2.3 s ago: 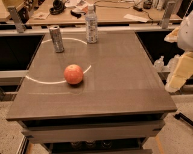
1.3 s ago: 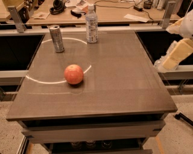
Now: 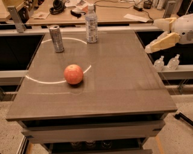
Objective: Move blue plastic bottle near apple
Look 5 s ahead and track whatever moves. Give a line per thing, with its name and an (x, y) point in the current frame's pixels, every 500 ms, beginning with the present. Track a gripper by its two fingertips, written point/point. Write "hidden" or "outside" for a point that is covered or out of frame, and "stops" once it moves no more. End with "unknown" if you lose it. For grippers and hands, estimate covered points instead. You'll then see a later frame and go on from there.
robot gripper with yellow fingers: (146, 51)/(154, 23) (141, 52)/(152, 25) (130, 49)/(147, 26) (118, 44)/(140, 26) (112, 36)/(134, 23) (109, 26)/(129, 17) (105, 21)/(126, 12) (100, 20)/(121, 8) (92, 23)/(112, 11) (87, 27)/(106, 14) (85, 27)/(104, 16)

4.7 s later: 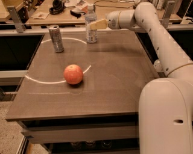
clear plastic water bottle: (92, 25) (92, 25) (92, 25) (92, 25) (92, 25) (92, 25) (93, 24) (95, 21) (96, 19) (93, 26) (92, 32)
robot gripper with yellow fingers: (87, 27)/(106, 15) (84, 27)/(104, 16) (83, 27)/(102, 17) (82, 27)/(99, 17) (85, 25)/(90, 20) (86, 25)/(90, 20) (88, 24)/(91, 19) (91, 21)/(94, 16) (92, 20)/(96, 14) (89, 26)/(93, 20) (87, 32)/(91, 25)

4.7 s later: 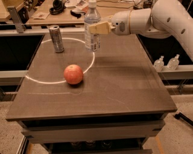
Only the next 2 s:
clear plastic water bottle: (92, 28) (91, 34) (90, 39) (89, 45) (87, 49)
robot gripper with yellow fingers: (88, 29)/(92, 22) (87, 34)/(91, 27) (85, 39)/(90, 32) (84, 45)/(88, 37) (82, 50)/(86, 42)

